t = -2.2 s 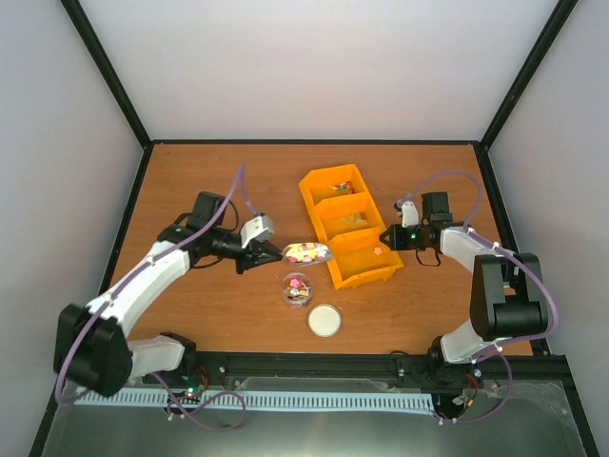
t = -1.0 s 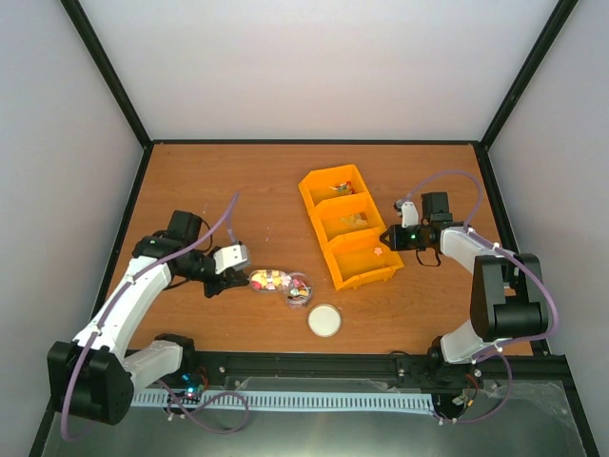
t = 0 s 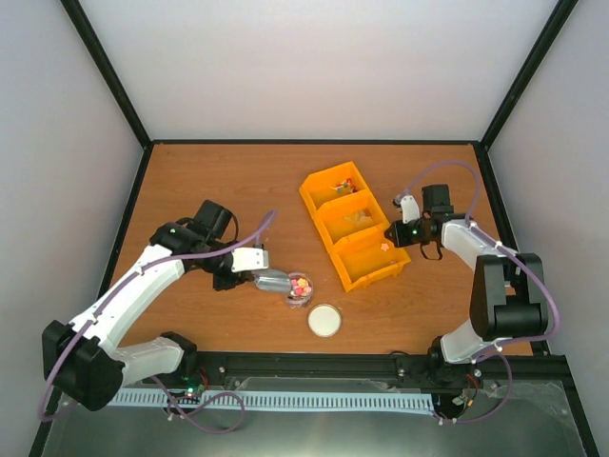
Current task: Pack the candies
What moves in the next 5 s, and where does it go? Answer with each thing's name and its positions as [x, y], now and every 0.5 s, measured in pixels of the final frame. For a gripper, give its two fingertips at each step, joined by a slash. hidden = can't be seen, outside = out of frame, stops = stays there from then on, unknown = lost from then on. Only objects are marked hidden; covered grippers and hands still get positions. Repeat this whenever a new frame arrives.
metal scoop: [267, 280] [259, 252] [250, 223] [245, 211] [242, 210] stops
orange three-compartment bin: [353, 226] [357, 221] [361, 216] stops
round gold lid: [324, 320] [324, 320] [324, 320] [324, 320] [324, 320] [324, 320] [324, 320] [324, 320] [325, 320] [331, 318] [328, 303]
robot's left gripper: [252, 276]/[252, 278] [257, 257]/[257, 259] [240, 224]/[241, 226] [230, 212]/[231, 213] [232, 208]/[236, 210] [226, 206]/[237, 215] [206, 180]/[235, 198] [206, 183]/[236, 198] [202, 183]/[233, 198] [204, 196]/[234, 213] [216, 203]/[240, 225]
robot's right gripper: [386, 234]/[389, 234] [391, 216]/[394, 215] [399, 212]/[402, 209] [398, 207]/[413, 192] [393, 191]/[415, 170] [373, 212]/[390, 190] [340, 281]/[348, 257] [328, 303]/[332, 284] [327, 305]/[328, 293] [332, 302]/[332, 301] [338, 280]/[338, 279]

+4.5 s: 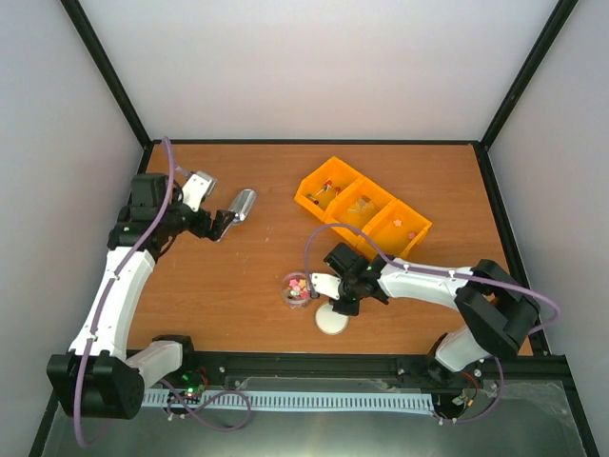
round gold lid: [332, 318] [327, 301] [323, 285] [324, 265] [324, 265] [326, 265] [324, 262] [315, 258] [307, 257] [302, 258] [297, 264]
robot's left gripper: [204, 197]/[234, 215] [219, 202]/[242, 226] [273, 233]/[269, 276] [297, 228]/[294, 267] [317, 239]/[307, 274] [324, 258]/[320, 268] [312, 253]/[311, 258] [307, 252]/[307, 256] [300, 252]/[300, 254] [295, 246]/[296, 254] [263, 216]/[277, 249]
robot's right gripper: [332, 302]/[332, 301] [337, 275]/[338, 275] [323, 266]/[323, 265] [326, 255]/[326, 254] [323, 256]/[323, 256] [321, 262]/[321, 261] [342, 239]/[342, 233] [333, 246]/[334, 231] [320, 256]/[320, 246] [314, 255]/[315, 253] [308, 260]/[308, 260]

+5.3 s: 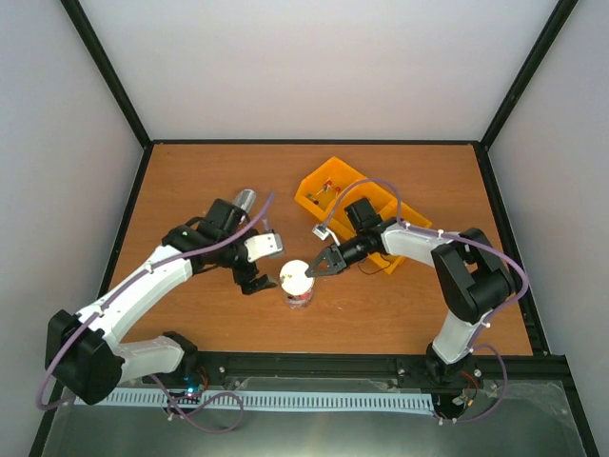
robot's left gripper: [268, 250]/[276, 284] [268, 268]/[272, 301] [275, 277]/[277, 303] [276, 279]/[279, 301] [277, 280]/[281, 299] [278, 280]/[281, 299] [278, 281]/[282, 299] [278, 283]/[282, 300] [288, 269]/[290, 282] [278, 285]/[280, 294] [280, 282]/[282, 294]

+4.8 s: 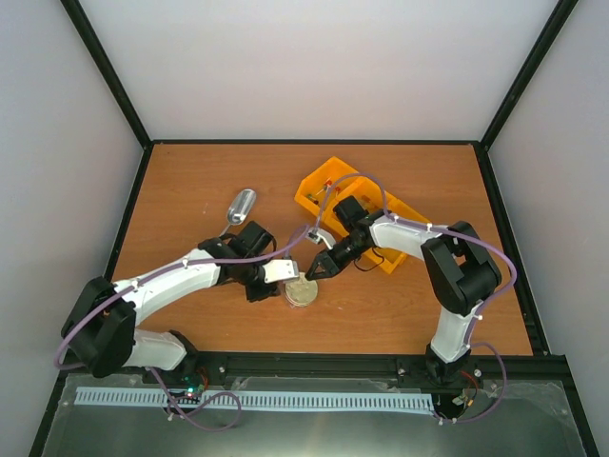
round gold lid: [301, 288] [299, 287] [298, 286] [296, 286] [296, 286] [296, 286] [296, 286] [296, 283] [297, 277] [298, 271] [298, 271]
clear candy jar: [297, 290] [297, 290] [297, 290] [297, 290] [297, 290] [297, 290] [297, 290] [297, 288] [298, 282] [299, 276] [299, 275]
robot's left gripper: [277, 284]/[279, 294] [284, 273]/[287, 289] [281, 269]/[287, 289] [282, 271]/[287, 286] [283, 270]/[288, 284] [281, 235]/[293, 265] [282, 218]/[298, 247] [278, 241]/[288, 272] [278, 260]/[281, 284] [284, 261]/[286, 281] [295, 265]/[295, 279]
robot's right gripper: [307, 278]/[311, 276] [307, 275]/[309, 273] [303, 275]/[306, 273] [301, 274]/[304, 272] [301, 276]/[305, 272] [300, 235]/[312, 211] [308, 224]/[324, 198] [310, 297]/[316, 265] [301, 309]/[308, 277] [298, 294]/[309, 266] [297, 291]/[307, 262]

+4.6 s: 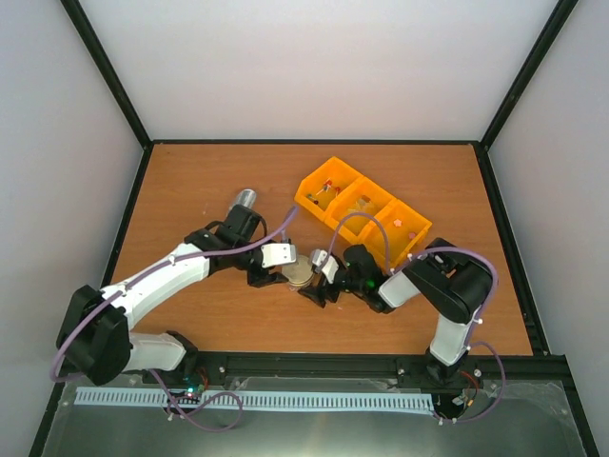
robot's left gripper: [286, 261]/[287, 281] [295, 264]/[296, 277] [301, 264]/[301, 274] [299, 261]/[300, 277] [294, 251]/[298, 286] [294, 251]/[302, 284] [294, 246]/[304, 279] [294, 249]/[304, 281] stops

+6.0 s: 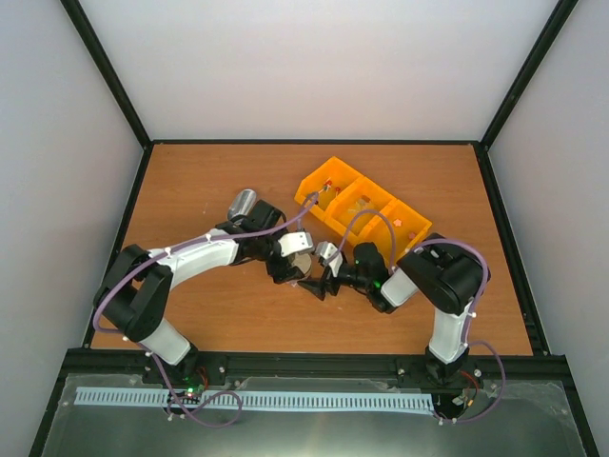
robot's left gripper: [295, 249]/[302, 276] [294, 246]/[303, 273] [296, 256]/[294, 285] [296, 247]/[303, 273] [297, 246]/[305, 273] [296, 254]/[295, 283] [300, 249]/[306, 277] [302, 246]/[311, 273] [304, 256]/[303, 285] [302, 259]/[301, 288] [299, 251]/[307, 279]
robot's right gripper: [298, 282]/[311, 253] [294, 279]/[305, 258] [298, 286]/[306, 264] [297, 286]/[310, 256] [296, 279]/[307, 258] [299, 283]/[307, 265] [298, 288]/[312, 258] [297, 278]/[311, 256] [296, 287]/[307, 263] [295, 296]/[306, 264] [295, 284]/[308, 260]

